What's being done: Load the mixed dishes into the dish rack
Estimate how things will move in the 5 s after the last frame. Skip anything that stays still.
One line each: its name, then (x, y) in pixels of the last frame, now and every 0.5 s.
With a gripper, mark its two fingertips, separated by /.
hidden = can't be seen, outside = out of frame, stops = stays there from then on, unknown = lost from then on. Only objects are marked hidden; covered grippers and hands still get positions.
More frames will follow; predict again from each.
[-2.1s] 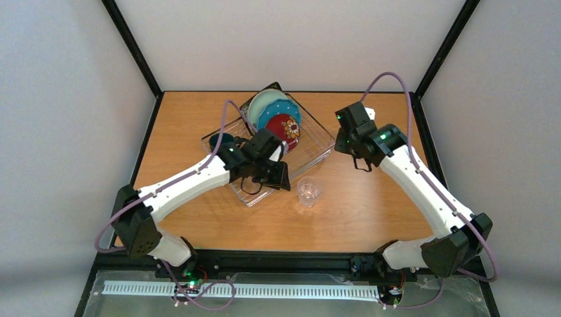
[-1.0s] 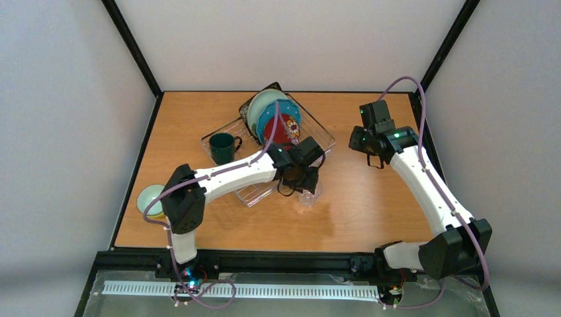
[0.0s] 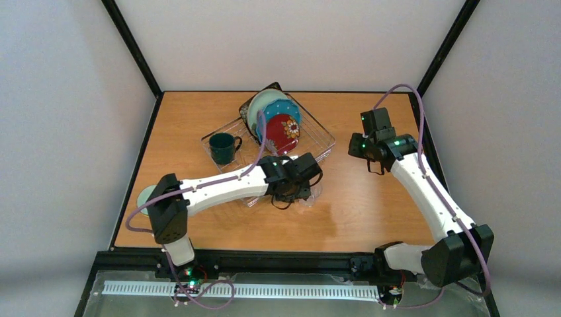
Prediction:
clear drinking glass: (309, 192) (309, 192) (309, 192) (309, 193) (309, 195) (305, 187) (282, 172) (249, 162) (240, 161) (237, 164) (238, 167)
left gripper: (311, 191)/(302, 197) (309, 189)/(302, 195) (309, 189)/(302, 194) (309, 190)/(302, 194) (307, 191)/(302, 194) (303, 183)/(297, 187) (279, 168)/(274, 172) (246, 158)/(241, 162) (237, 157)/(232, 161) (235, 160)/(230, 163) (237, 161)/(231, 165)
right gripper: (350, 151)/(355, 156) (349, 151)/(354, 157) (348, 151)/(353, 157) (347, 152)/(352, 157) (347, 152)/(352, 157) (347, 151)/(352, 156) (346, 145)/(351, 151) (344, 139)/(349, 145) stops

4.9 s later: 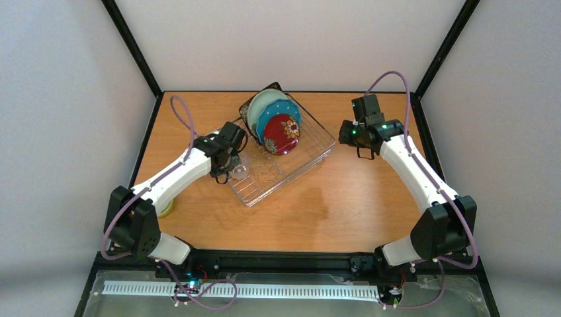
left gripper: (237, 161)/(231, 165) (238, 162)/(231, 166) (237, 160)/(229, 166) (237, 158)/(227, 166) (224, 154)/(215, 161) (201, 157)/(192, 166) (190, 168)/(181, 176) (190, 175)/(181, 184) (181, 166)/(173, 176) (180, 162)/(172, 173) (175, 175)/(166, 181)

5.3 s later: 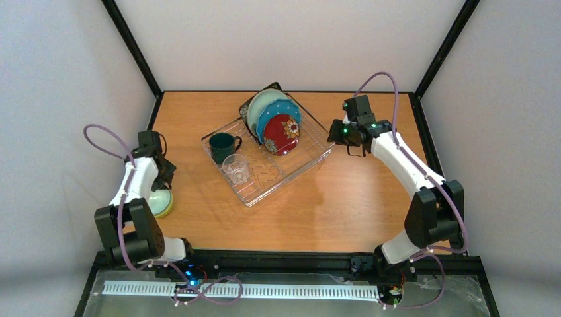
pale mint bowl: (156, 201) (158, 199) (160, 198) (162, 198) (165, 198) stops
lime green bowl: (158, 203) (160, 201) (163, 200) (166, 199) (169, 199) stops
left gripper: (170, 184)/(160, 187) (170, 189)/(160, 193) (171, 188)/(161, 191) (172, 186)/(163, 190) (173, 186)/(164, 189) (174, 186)/(165, 190) (175, 187)/(166, 190) (177, 187)/(169, 191) (179, 188)/(171, 193) stops

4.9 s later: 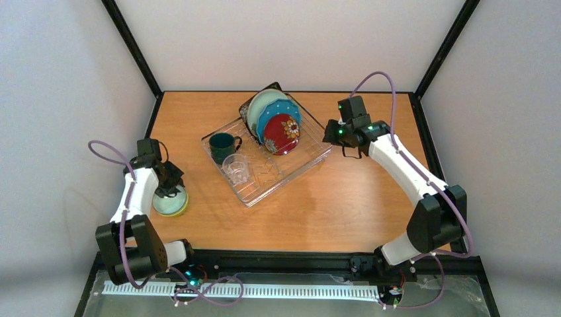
pale mint bowl: (169, 200) (169, 200) (171, 200) (177, 197) (178, 191) (180, 180) (197, 157) (236, 138) (256, 136) (271, 142) (278, 144)
left gripper: (181, 187)/(174, 193) (183, 187)/(176, 193) (183, 186)/(177, 191) (183, 181)/(178, 185) (182, 175)/(177, 180) (183, 166)/(179, 171) (200, 146)/(196, 151) (242, 132)/(238, 137) (268, 134)/(264, 139) (285, 144)/(280, 148) (292, 149)/(287, 152)
right gripper: (324, 137)/(330, 144) (325, 140)/(330, 146) (325, 140)/(330, 146) (323, 140)/(328, 147) (321, 138)/(327, 144) (320, 137)/(325, 143) (321, 134)/(327, 141) (323, 132)/(328, 138) (344, 119)/(348, 126) (354, 112)/(359, 118) (356, 110)/(361, 116)

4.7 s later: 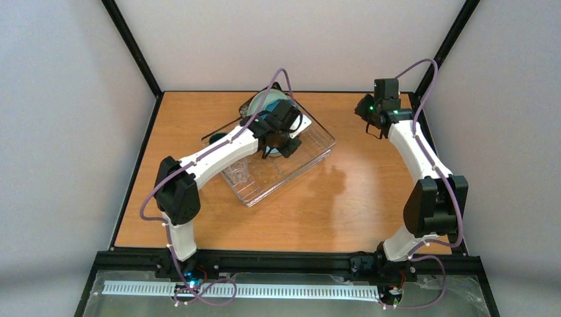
left gripper: (290, 147)/(285, 151) (294, 150)/(288, 154) (296, 152)/(291, 156) (296, 153)/(290, 157) (296, 153)/(289, 158) (297, 152)/(289, 157) (280, 149)/(271, 154) (252, 149)/(242, 154) (225, 164)/(215, 170) (199, 180)/(189, 186) (193, 184)/(183, 189)
right gripper: (356, 109)/(360, 116) (356, 110)/(361, 117) (357, 111)/(361, 117) (356, 112)/(360, 118) (355, 112)/(360, 118) (356, 113)/(360, 119) (328, 107)/(333, 113) (293, 100)/(297, 107) (298, 104)/(302, 110) (302, 107)/(307, 113) (308, 107)/(312, 113)

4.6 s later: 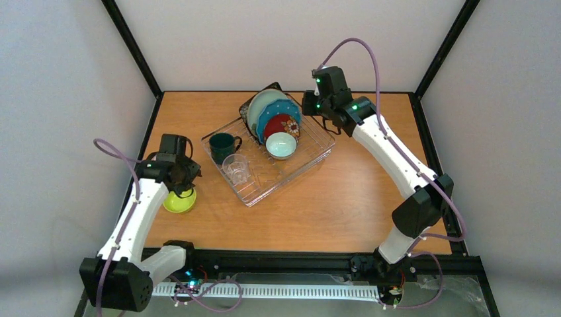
lime green bowl: (180, 198) (180, 198) (180, 198) (180, 198) (179, 197) (179, 196) (175, 185) (197, 162) hidden hidden hidden
left gripper: (194, 183)/(183, 189) (193, 184)/(183, 189) (193, 184)/(183, 190) (192, 185)/(183, 190) (191, 184)/(184, 189) (190, 184)/(185, 188) (189, 174)/(184, 177) (213, 155)/(208, 159) (253, 147)/(248, 151) (293, 149)/(288, 152) (306, 152)/(301, 154)
right gripper: (303, 108)/(308, 114) (309, 106)/(313, 112) (314, 105)/(318, 111) (318, 104)/(322, 110) (319, 105)/(323, 111) (320, 105)/(324, 111) (321, 104)/(325, 110) (333, 101)/(338, 107) (354, 100)/(358, 106) (373, 99)/(377, 105) (377, 97)/(382, 103)

